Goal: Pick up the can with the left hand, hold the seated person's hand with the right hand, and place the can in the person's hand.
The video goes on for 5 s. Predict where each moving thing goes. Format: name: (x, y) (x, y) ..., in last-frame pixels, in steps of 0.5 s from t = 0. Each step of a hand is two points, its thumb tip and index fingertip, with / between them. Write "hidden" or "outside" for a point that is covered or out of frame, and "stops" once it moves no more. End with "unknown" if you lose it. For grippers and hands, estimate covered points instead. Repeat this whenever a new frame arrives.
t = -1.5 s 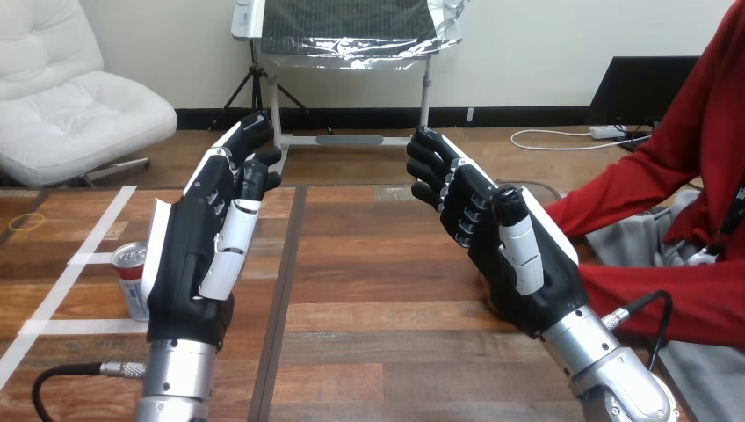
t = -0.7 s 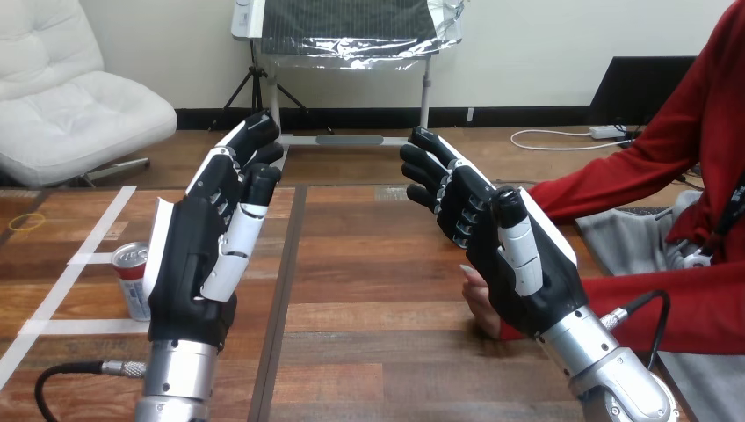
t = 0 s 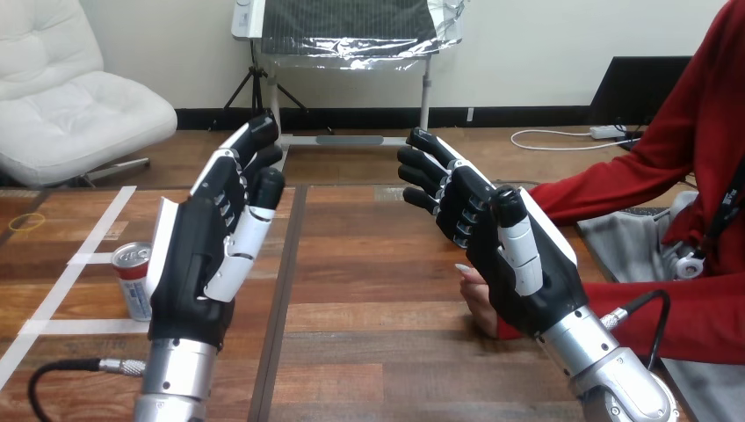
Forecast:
left robot hand: (274, 170)/(270, 119) (268, 154)/(247, 98) (262, 137)/(224, 77) (251, 111)/(200, 48) (246, 109)/(185, 46) (248, 132)/(182, 69) (246, 156)/(178, 96) (234, 175)/(167, 122) (224, 188)/(157, 138) (217, 197)/(152, 148) (209, 205)/(150, 157)

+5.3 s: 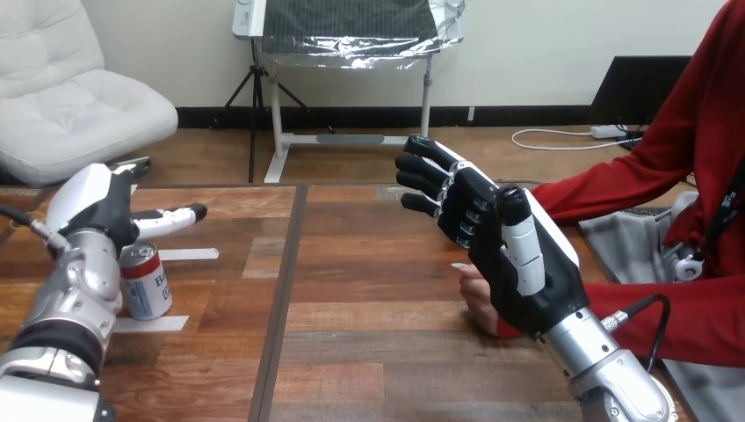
left robot hand: (205, 210)/(149, 163) (197, 211)/(138, 168) (194, 207)/(140, 169) (199, 219)/(142, 191) (200, 225)/(144, 199) (201, 231)/(145, 206) (201, 237)/(147, 213) (201, 247)/(147, 219) (200, 260)/(147, 226) (197, 281)/(147, 231) (196, 289)/(151, 232)

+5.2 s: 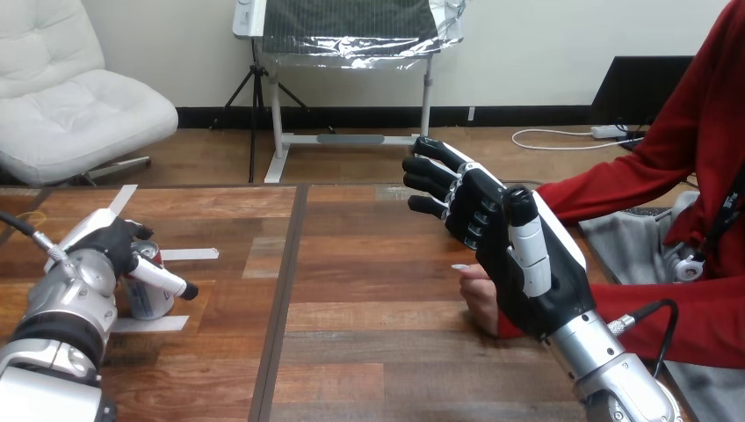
red and white can: (145, 281) (145, 281) (145, 281) (151, 286) (153, 287) (151, 285) (149, 283) (149, 280) (149, 277) (150, 273) (154, 266)
left robot hand: (196, 293)/(153, 233) (194, 293)/(155, 235) (187, 284)/(149, 235) (189, 280)/(149, 239) (188, 278)/(148, 240) (184, 278)/(145, 241) (180, 277)/(143, 241) (182, 274)/(146, 238) (184, 270)/(148, 235) (187, 265)/(150, 231) (191, 257)/(154, 224)

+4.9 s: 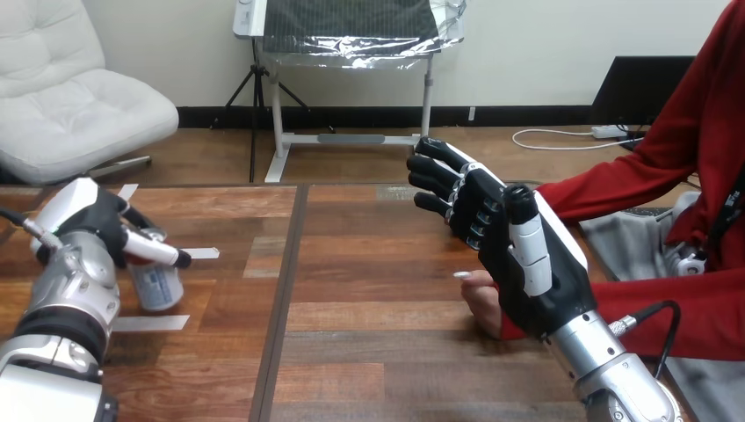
red and white can: (153, 269) (161, 251) (178, 220) (194, 197) (207, 193) (214, 192) (217, 191) stops
left robot hand: (190, 260)/(153, 227) (198, 244)/(162, 211) (214, 213)/(182, 180) (232, 191)/(196, 154) (244, 189)/(208, 149) (252, 189)/(218, 148) (256, 187)/(222, 147) stops
right robot hand: (519, 189)/(417, 143) (498, 210)/(417, 157) (460, 222)/(425, 181) (473, 219)/(449, 174) (476, 208)/(468, 158) (481, 215)/(485, 163) (499, 249)/(505, 189) (516, 284)/(518, 215) (531, 318)/(529, 240) (544, 341)/(536, 256) (555, 352)/(541, 261)

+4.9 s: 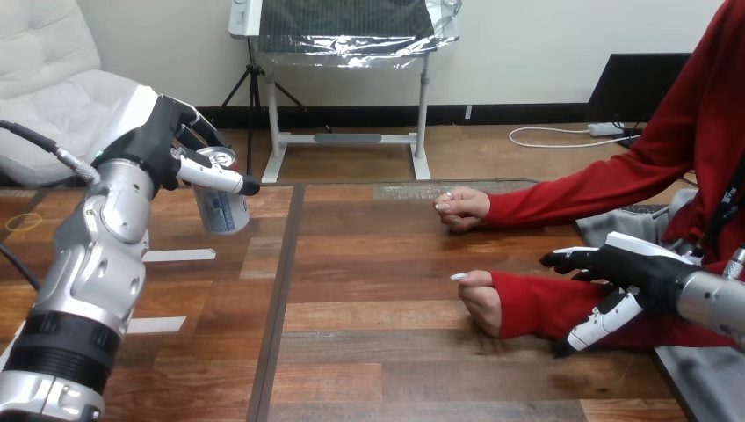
right robot hand: (554, 352)/(540, 260) (557, 353)/(542, 265) (560, 354)/(545, 269) (562, 356)/(547, 274) (549, 350)/(543, 271) (539, 345)/(539, 268) (536, 342)/(538, 267) (531, 335)/(538, 265) (523, 323)/(538, 259) (513, 310)/(537, 248) (509, 301)/(534, 240)
human hand on the left: (451, 276)/(462, 293) (449, 277)/(461, 293) (447, 277)/(460, 293) (446, 277)/(459, 293) (439, 279)/(454, 293) (432, 277)/(448, 291) (431, 274)/(448, 289) (433, 266)/(449, 283) (434, 252)/(449, 270) (433, 231)/(446, 249) (431, 217)/(443, 238)

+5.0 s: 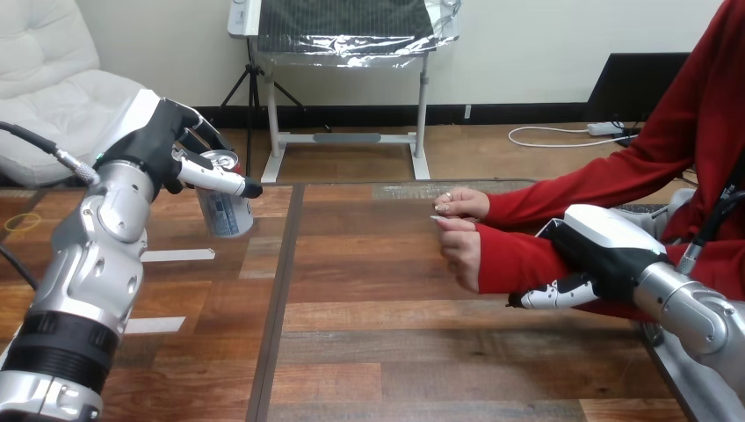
red and white can: (225, 194) (225, 194) (226, 195) (240, 197) (270, 207) (300, 216) (324, 220) (343, 223) (353, 226) (355, 228) (358, 231)
left robot hand: (261, 190)/(229, 150) (261, 191)/(230, 150) (263, 191)/(231, 151) (275, 192)/(244, 153) (304, 201)/(273, 162) (333, 211)/(305, 172) (355, 215)/(329, 177) (375, 219)/(349, 181) (387, 222)/(360, 184) stops
right robot hand: (509, 301)/(534, 240) (507, 299)/(533, 239) (505, 298)/(531, 237) (499, 295)/(526, 235) (491, 296)/(518, 233) (481, 293)/(509, 231) (468, 288)/(498, 228) (455, 284)/(487, 224) (445, 282)/(478, 220) stops
human hand on the left: (431, 217)/(443, 238) (429, 215)/(442, 237) (427, 213)/(439, 235) (421, 213)/(433, 234) (412, 213)/(410, 241) (404, 214)/(378, 243) (395, 214)/(355, 245) (382, 215)/(342, 249) (373, 217)/(336, 252) (372, 219)/(339, 253) (372, 221)/(343, 258)

